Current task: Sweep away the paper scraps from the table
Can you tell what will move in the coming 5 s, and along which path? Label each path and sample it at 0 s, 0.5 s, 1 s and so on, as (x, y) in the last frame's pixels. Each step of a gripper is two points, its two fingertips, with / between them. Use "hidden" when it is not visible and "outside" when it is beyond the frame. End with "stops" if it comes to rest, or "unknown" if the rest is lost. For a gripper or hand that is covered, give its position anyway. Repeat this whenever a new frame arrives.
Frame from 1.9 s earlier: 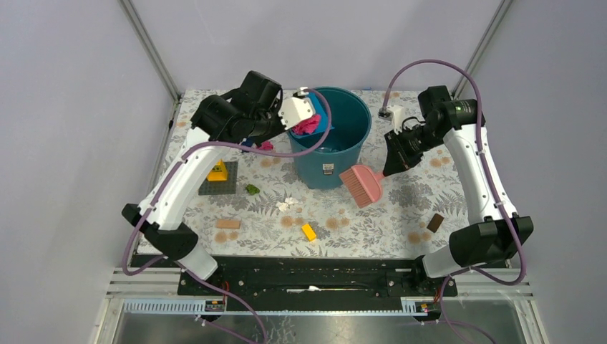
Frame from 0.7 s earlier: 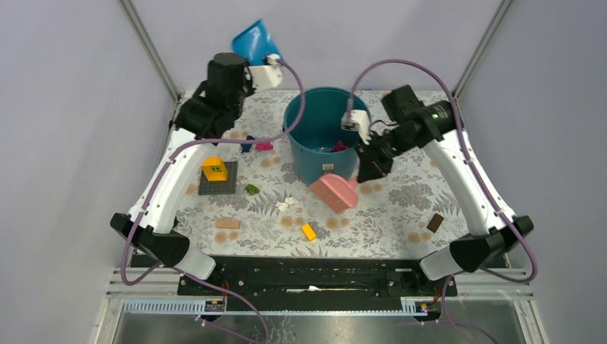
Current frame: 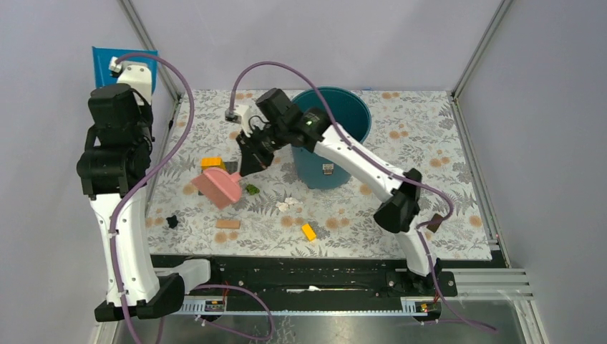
blue dustpan: (124, 72) (120, 72) (124, 78) (135, 86) (145, 85) (152, 80) (156, 79) (168, 80) (199, 97) (212, 137) (213, 168)
pink hand brush: (220, 186) (174, 204) (171, 206) (189, 200) (230, 187) (204, 173) (197, 186) (244, 183) (270, 179) (255, 186) (248, 191)
black paper scrap: (173, 221) hidden hidden (180, 214) (199, 205) (201, 204) (202, 206) (241, 201) (251, 200) hidden hidden
robot's left gripper: (126, 121)/(134, 122) (122, 120)/(130, 120) (128, 129)/(136, 129) (135, 134)/(143, 134) (141, 132)/(149, 132) (147, 122)/(154, 123) (151, 122)/(158, 123) (159, 120)/(166, 121) (177, 120)/(183, 122) (177, 176)/(181, 180) (175, 190)/(180, 193)
robot's right gripper: (241, 174)/(242, 173) (191, 197)/(191, 196) (185, 202)/(186, 201) (202, 201)/(203, 200) (248, 184)/(249, 183) (223, 169)/(223, 168) (208, 187)/(208, 186) (254, 181)/(254, 180) (292, 186)/(292, 185) (281, 178)/(281, 177) (261, 184)/(261, 184)

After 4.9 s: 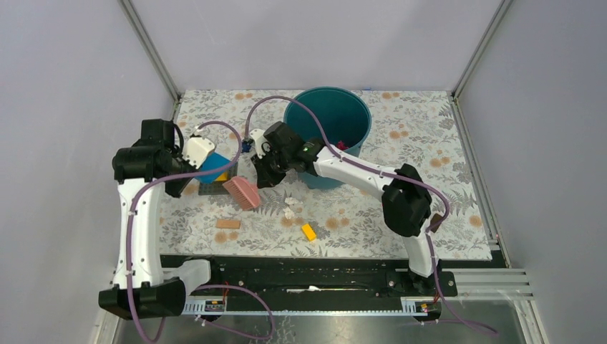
blue dustpan: (212, 166) (218, 185) (229, 201) (239, 198) (248, 196) (255, 194) (258, 195) (259, 202) (258, 211) (265, 212) (272, 208)
pink hand brush: (245, 191) (270, 187) (276, 165) (281, 171) (284, 175) (278, 178) (275, 179) (281, 178) (297, 181) (295, 189) (290, 191)
robot's left gripper: (176, 187)/(181, 191) (178, 194)/(181, 198) (196, 204)/(196, 210) (213, 200)/(214, 205) (215, 198)/(216, 203) (224, 198)/(225, 202) (229, 199)/(231, 203) (226, 212)/(228, 216) (222, 220)/(223, 225) (231, 216)/(232, 221) (241, 211)/(242, 215)
robot's right gripper: (259, 185)/(260, 184) (288, 187)/(289, 187) (292, 158)/(293, 157) (292, 167)/(293, 166) (292, 177)/(292, 177) (284, 180)/(285, 180) (280, 177)/(281, 177) (290, 173)/(291, 172) (308, 176)/(309, 175) (300, 192)/(301, 191) (296, 186)/(296, 185)

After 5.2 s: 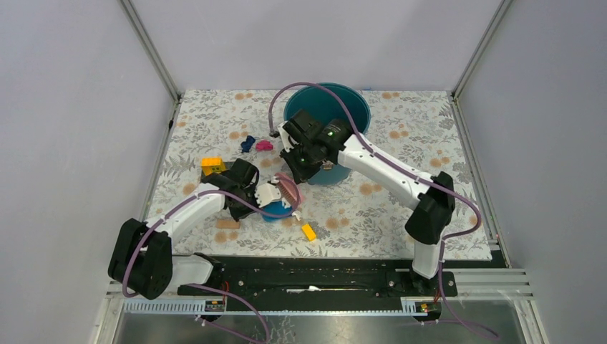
blue dustpan: (273, 206) (272, 208) (267, 211) (275, 209) (275, 206) (269, 203) (264, 203) (259, 209) (258, 212) (256, 214) (250, 221)
pink hand brush: (290, 188) (295, 182) (309, 197) (301, 197) (285, 179) (265, 150) (252, 132) (256, 149) (267, 168) (274, 178) (270, 166)
small pink paper scrap: (265, 145) (265, 145) (265, 145) (265, 145) (265, 145) (265, 145) (265, 145) hidden (270, 145) hidden (287, 181)
white paper scrap: (296, 215) (302, 217) (301, 218) (290, 213) (282, 208) (279, 204) (275, 203) (271, 208) (273, 206) (278, 199) (280, 198)
white paper scrap: (285, 202) (276, 198) (274, 201) (281, 203) (282, 203) (278, 201) (275, 202) (272, 207) (278, 204) (287, 197) (288, 197)
robot's left gripper: (244, 213)/(245, 217) (242, 214)/(243, 218) (232, 213)/(233, 217) (245, 215)/(246, 220) (243, 211)/(246, 215) (239, 211)/(241, 215) (232, 216)/(235, 219) (224, 223)/(227, 227) (222, 223)/(224, 227) (221, 220)/(223, 225) (209, 230)/(211, 235)
robot's right gripper: (297, 181)/(298, 180) (305, 176)/(306, 175) (316, 192)/(316, 191) (300, 190)/(300, 189) (301, 182)/(302, 181) (278, 150)/(279, 149) (260, 126)/(260, 125) (251, 148)/(251, 147) (260, 168)/(260, 167) (277, 187)/(277, 186) (272, 169)/(273, 168)

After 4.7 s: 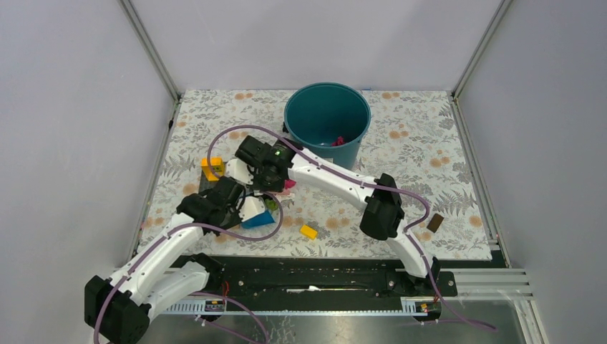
blue dustpan: (255, 215) (245, 227) (249, 224) (256, 216) (266, 209) (271, 206) (274, 202) (276, 188) (276, 161) (274, 120) (289, 79)
pink hand brush: (272, 180) (268, 153) (278, 162) (286, 180) (280, 185) (277, 178) (277, 159) (295, 110) (341, 58) (399, 74) (409, 100)
small pink paper scrap: (287, 183) (287, 178) (286, 177) (288, 186) (281, 192) (278, 194) (277, 193) (275, 178) (273, 151) (268, 111) (279, 75)
green paper scrap: (271, 204) (271, 204) (271, 204) (273, 204) (275, 207) (281, 208) (284, 205) (285, 191) (287, 165) (285, 128) (299, 91)
white paper scrap: (280, 198) (280, 198) (280, 198) (279, 198) (279, 200) (279, 201) (279, 199) (279, 186) (277, 160) (276, 121) (290, 85)
white paper scrap: (288, 197) (288, 197) (288, 197) (288, 197) (288, 202) (293, 205) stops
robot's left gripper: (218, 220)/(220, 225) (204, 235)/(205, 240) (213, 228)/(215, 233) (221, 223)/(223, 227) (231, 219)/(234, 223) (242, 216)/(244, 220) (244, 216)/(246, 220) (243, 206)/(245, 210) (241, 183)/(244, 187) (238, 143)/(242, 148) (252, 99)/(255, 104)
robot's right gripper: (275, 187)/(275, 186) (268, 145)/(269, 144) (284, 158)/(284, 157) (287, 181)/(287, 180) (279, 180)/(280, 179) (280, 176)/(281, 175) (281, 161)/(282, 161) (310, 109)/(311, 108) (349, 65)/(350, 64) (409, 87)/(410, 87) (416, 111)/(417, 111)

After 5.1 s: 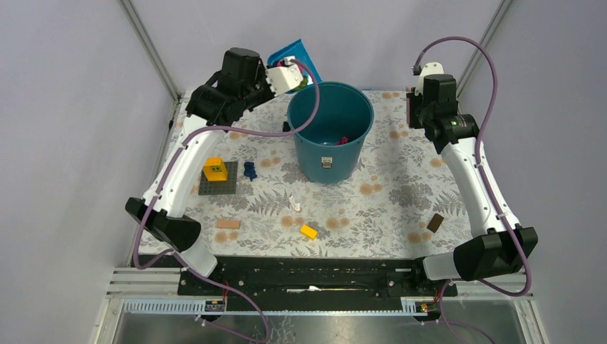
blue dustpan: (293, 67) (307, 93) (307, 76) (268, 45) (193, 59) (153, 115) (159, 124) (164, 126) (167, 125) (170, 123) (169, 120)
pink hand brush: (412, 108) (408, 111) (403, 104) (385, 64) (299, 80) (245, 115) (262, 128) (273, 132) (275, 142) (255, 149) (256, 164)
small pink paper scrap: (283, 65) (315, 98) (338, 143) stops
green paper scrap: (303, 81) (313, 110) hidden hidden hidden hidden hidden hidden hidden hidden hidden
black paper scrap: (286, 127) (286, 127) (286, 127) (286, 127) (286, 127) hidden (286, 127) (286, 128) (283, 139) (266, 205) (268, 210)
white paper scrap: (294, 74) (301, 102) hidden hidden hidden hidden hidden hidden hidden hidden hidden
robot's left gripper: (256, 85)/(259, 90) (272, 67)/(271, 72) (277, 64)/(275, 68) (229, 62)/(233, 67) (170, 98)/(176, 101) (155, 165)/(161, 164) (164, 169)/(170, 167) (171, 167)/(177, 166) (174, 166)/(180, 165) (176, 164)/(181, 162) (174, 161)/(180, 160)
robot's right gripper: (415, 114)/(416, 114) (412, 118)/(413, 118) (410, 115)/(411, 115) (398, 63)/(399, 62) (289, 75)/(289, 74) (255, 126)/(255, 125) (267, 139)/(268, 139) (276, 138)/(276, 138) (274, 155)/(274, 154) (269, 157)/(269, 156) (256, 158)/(256, 157)

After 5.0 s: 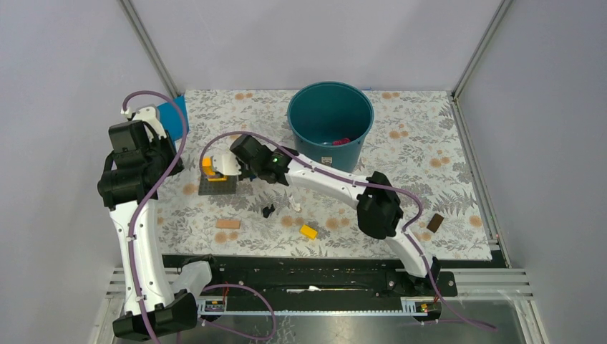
blue dustpan: (169, 120) (167, 117) (169, 112) (189, 133) (211, 157) (234, 182) (250, 195) (259, 197) (268, 199) (275, 198) (278, 201)
pink hand brush: (256, 165) (275, 177) (244, 189) (267, 197) (284, 190) (296, 170) (301, 166) (301, 174) (300, 181) (295, 185) (288, 187)
dark blue paper scrap: (251, 172) (277, 201) (277, 201) hidden hidden (296, 186) hidden hidden hidden hidden (284, 201)
black paper scrap: (268, 211) (268, 211) (268, 211) hidden hidden (284, 187) (284, 187) (284, 187) (284, 187) (285, 189) hidden
robot's left gripper: (174, 161)/(180, 159) (173, 158)/(179, 156) (172, 153)/(178, 151) (164, 164)/(170, 166) (158, 180)/(161, 185) (185, 195)/(184, 200) (223, 188)/(223, 193) (230, 199)/(230, 204) (235, 203)/(236, 208) (243, 202)/(244, 207) (245, 207)/(246, 212)
robot's right gripper: (256, 159)/(256, 159) (278, 179)/(277, 178) (260, 179)/(260, 178) (276, 202)/(276, 202) (289, 180)/(290, 179) (299, 159)/(300, 158) (302, 173)/(302, 172) (301, 179)/(302, 178) (302, 181)/(302, 180) (296, 182)/(297, 182) (291, 184)/(292, 183)

